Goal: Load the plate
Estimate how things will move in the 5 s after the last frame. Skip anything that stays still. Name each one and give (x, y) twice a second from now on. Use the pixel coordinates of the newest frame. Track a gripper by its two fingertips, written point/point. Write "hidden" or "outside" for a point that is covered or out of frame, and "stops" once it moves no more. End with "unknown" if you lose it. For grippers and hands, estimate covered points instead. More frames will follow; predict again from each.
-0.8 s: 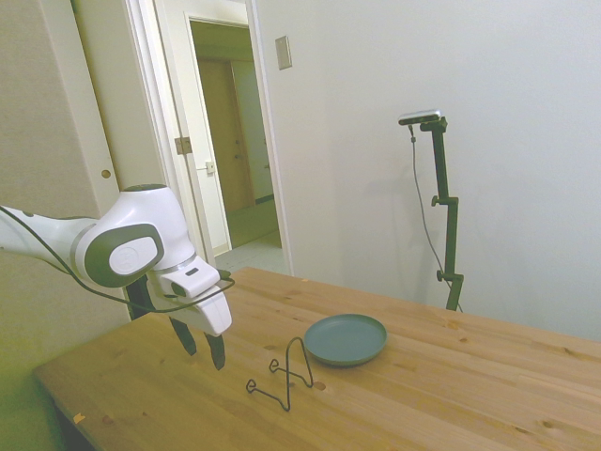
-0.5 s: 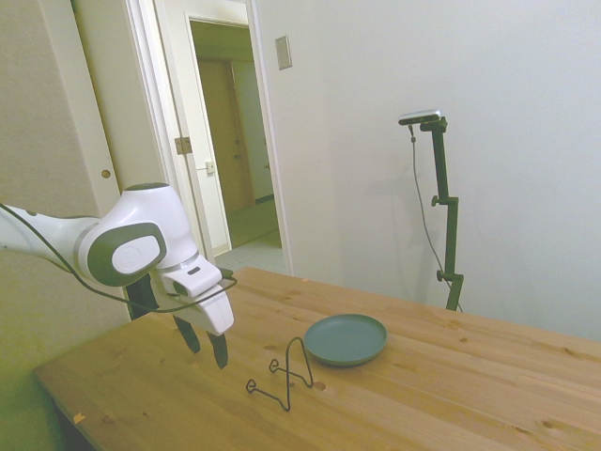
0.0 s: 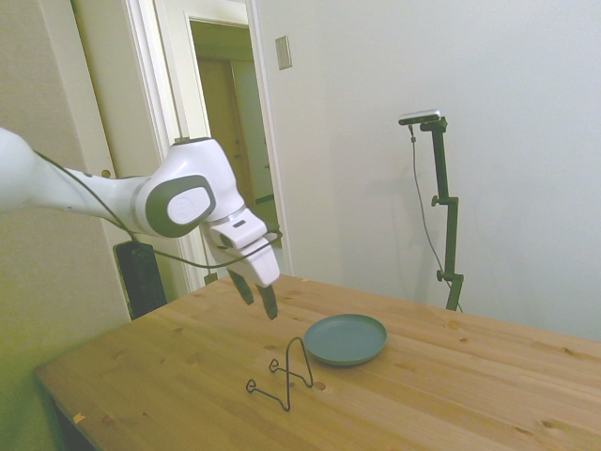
teal plate: (346, 340) (346, 340) (346, 340) (346, 340) (346, 340) (346, 340) (346, 340) (346, 340) (345, 340) (343, 338) (335, 322)
gripper: (276, 313)/(256, 299) (349, 301)/(327, 286) (375, 313)/(350, 299) (405, 348)/(375, 327) (397, 357)/(368, 333) (381, 357)/(355, 333) (376, 360)/(351, 336) (376, 360)/(351, 336) (378, 359)/(356, 338) (374, 357)/(362, 346) (368, 352)/(365, 349)

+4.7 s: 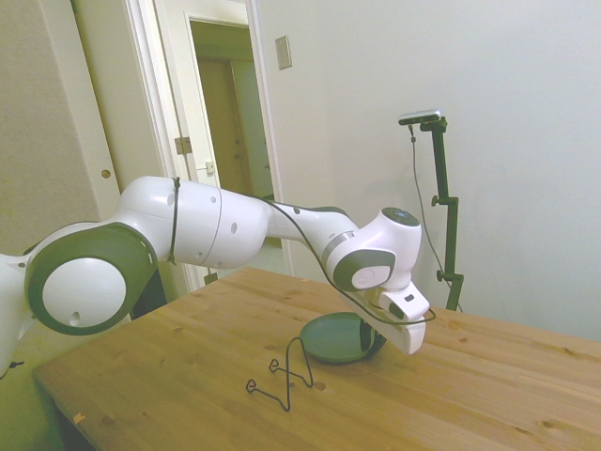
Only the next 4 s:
teal plate: (342, 337) (330, 312) (318, 287) (250, 240) (258, 269) (266, 299) (270, 325) (269, 340) (269, 345)
gripper: (371, 355)/(365, 349) (367, 344)/(367, 344) (343, 290)/(343, 290) (272, 229)/(272, 229) (250, 231)/(250, 231) (260, 269)/(260, 269) (271, 295)/(271, 295) (270, 310)/(270, 310) (272, 314)/(272, 314)

